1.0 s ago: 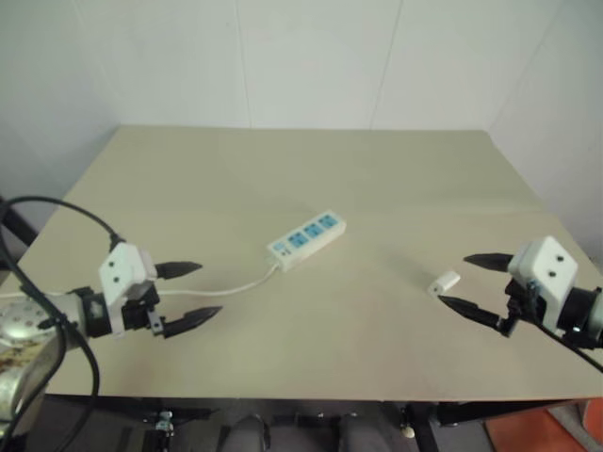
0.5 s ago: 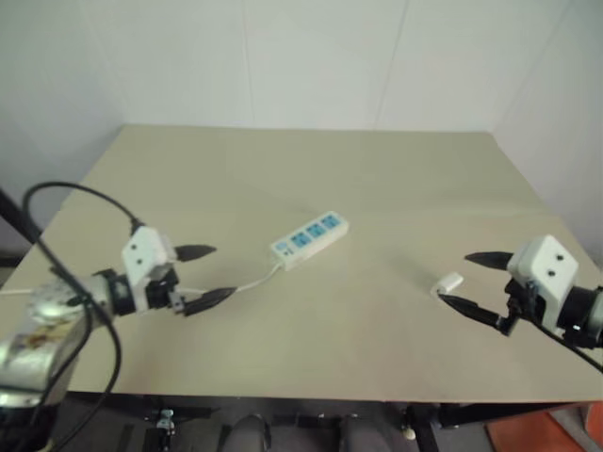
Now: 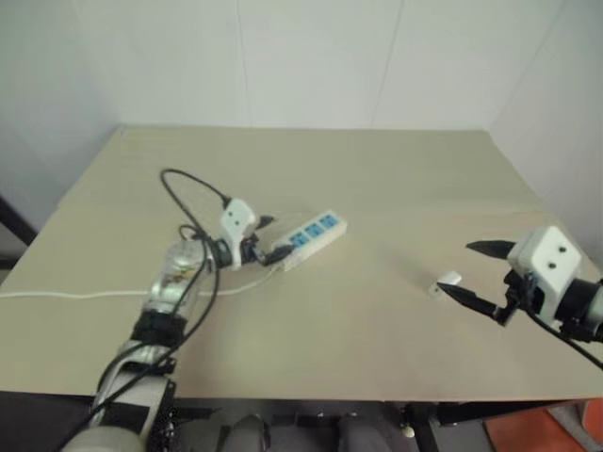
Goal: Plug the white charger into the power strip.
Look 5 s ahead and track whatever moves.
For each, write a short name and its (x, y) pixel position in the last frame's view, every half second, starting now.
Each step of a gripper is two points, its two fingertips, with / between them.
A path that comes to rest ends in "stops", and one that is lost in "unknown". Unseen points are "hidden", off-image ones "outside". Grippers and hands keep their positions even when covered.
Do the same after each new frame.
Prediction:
white power strip with blue sockets: (307, 240) (310, 240) (314, 261) (322, 297) (327, 301) (332, 306) stops
white charger: (446, 283) (446, 283) (446, 283) (446, 283) (446, 283) (446, 283) hidden hidden (357, 232) (326, 276) (314, 292)
left gripper: (275, 218)/(295, 246) (284, 234)/(305, 256) (287, 253)/(304, 280) (292, 278)/(302, 316) (297, 282)/(307, 321) (302, 287)/(311, 326) stops
right gripper: (465, 246)/(436, 282) (462, 247)/(433, 283) (461, 245)/(432, 284) (454, 249)/(438, 288) (442, 259)/(449, 292) (430, 270)/(459, 297) (421, 278)/(458, 301) (435, 275)/(449, 286) (347, 219)/(343, 237) (318, 262)/(310, 279) (307, 278)/(299, 295)

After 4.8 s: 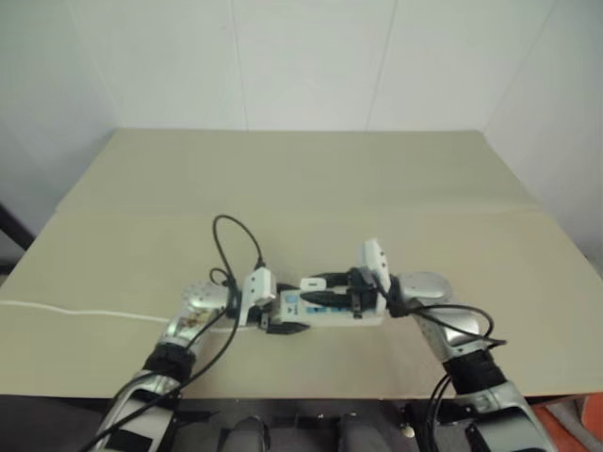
right gripper: (307, 278)/(299, 296) (307, 277)/(299, 295) (307, 277)/(300, 294) (307, 277)/(301, 294) (307, 277)/(301, 294) (307, 278)/(301, 295) (308, 281)/(301, 298) (309, 282)/(301, 299) (314, 279)/(309, 302) (323, 275)/(320, 308) (328, 274)/(324, 308)

